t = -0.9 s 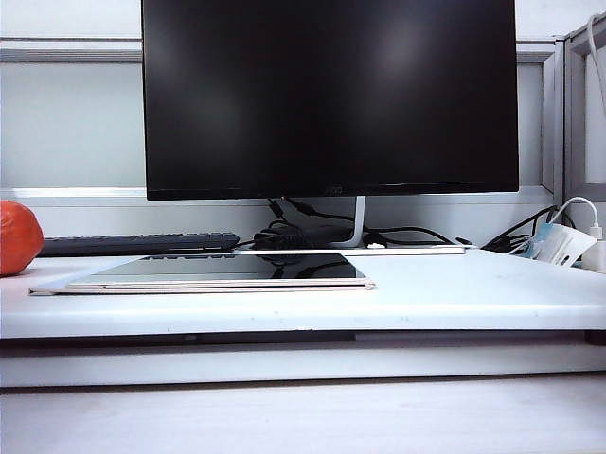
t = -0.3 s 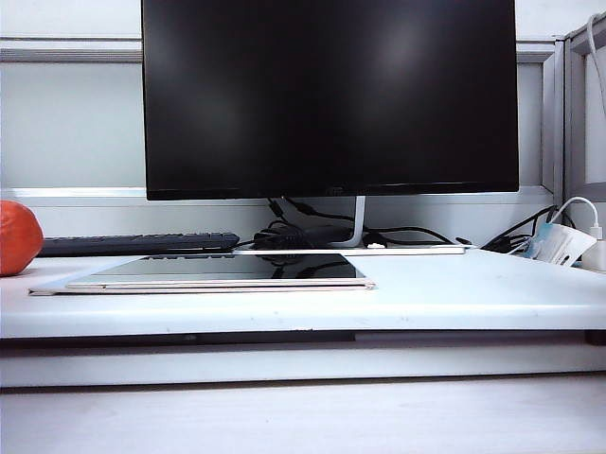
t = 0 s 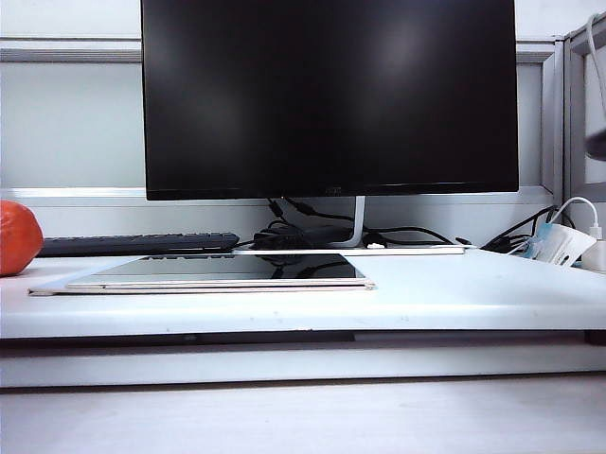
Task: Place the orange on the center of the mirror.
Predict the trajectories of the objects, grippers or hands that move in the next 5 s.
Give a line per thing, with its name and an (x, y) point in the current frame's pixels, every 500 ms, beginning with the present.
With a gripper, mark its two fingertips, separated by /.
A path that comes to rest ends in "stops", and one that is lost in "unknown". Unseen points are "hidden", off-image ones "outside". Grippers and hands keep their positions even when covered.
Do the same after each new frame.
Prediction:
orange: (5, 238) (5, 238) (5, 238) (3, 238) (107, 179) (214, 161) (218, 218) (218, 226) (221, 217) (219, 228) (224, 227)
robot's left gripper: outside outside outside/(22, 138) outside/(30, 231) (57, 190)/(96, 164) (213, 159)/(249, 145) (212, 229)/(252, 219) (213, 232)/(252, 223) (217, 221)/(255, 211) (212, 236)/(255, 225) (211, 226)/(262, 212)

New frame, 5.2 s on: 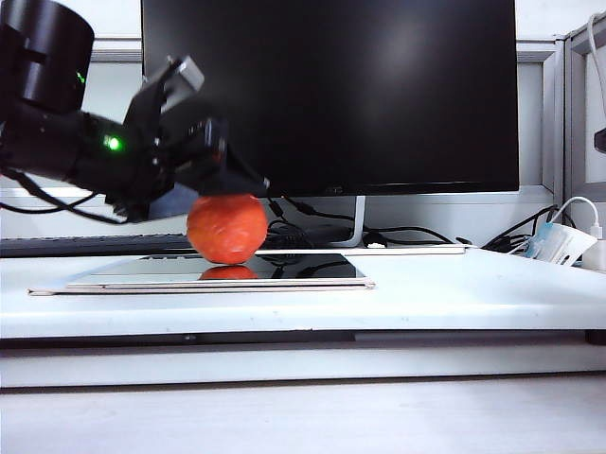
robot's left gripper: (219, 205)/(268, 189) (212, 98)/(253, 78) outside outside outside outside outside outside outside stops
robot's right gripper: (603, 129)/(603, 129) (603, 129)/(603, 129) (603, 129)/(603, 129) (603, 129)/(603, 129) (603, 129)/(603, 129) (603, 129)/(603, 129) (603, 129)/(603, 129) (603, 129)/(603, 129) (603, 129)/(603, 129) outside outside

